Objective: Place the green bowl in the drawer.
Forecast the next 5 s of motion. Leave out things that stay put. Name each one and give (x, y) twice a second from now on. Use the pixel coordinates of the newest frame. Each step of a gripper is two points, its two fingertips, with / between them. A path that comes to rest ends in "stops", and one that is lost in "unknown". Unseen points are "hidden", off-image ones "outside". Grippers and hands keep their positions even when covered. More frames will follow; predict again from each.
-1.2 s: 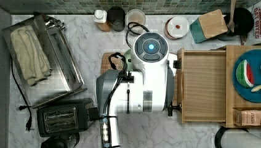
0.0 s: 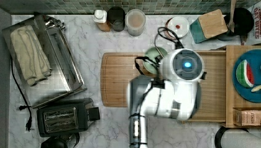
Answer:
green bowl: (156, 61) (183, 75) (201, 82) (204, 80) (206, 77) (207, 79) (207, 82) (205, 85) (203, 87) (201, 89) (201, 89)
gripper: (165, 74)/(163, 71) (193, 89)/(191, 86) (207, 97)/(206, 94) (208, 94)/(207, 90) (209, 91)/(208, 87) (215, 88)/(214, 84) (210, 95)/(210, 92) (202, 101)/(202, 97) (202, 102)/(202, 99) (203, 104)/(204, 92) (202, 109)/(202, 92)

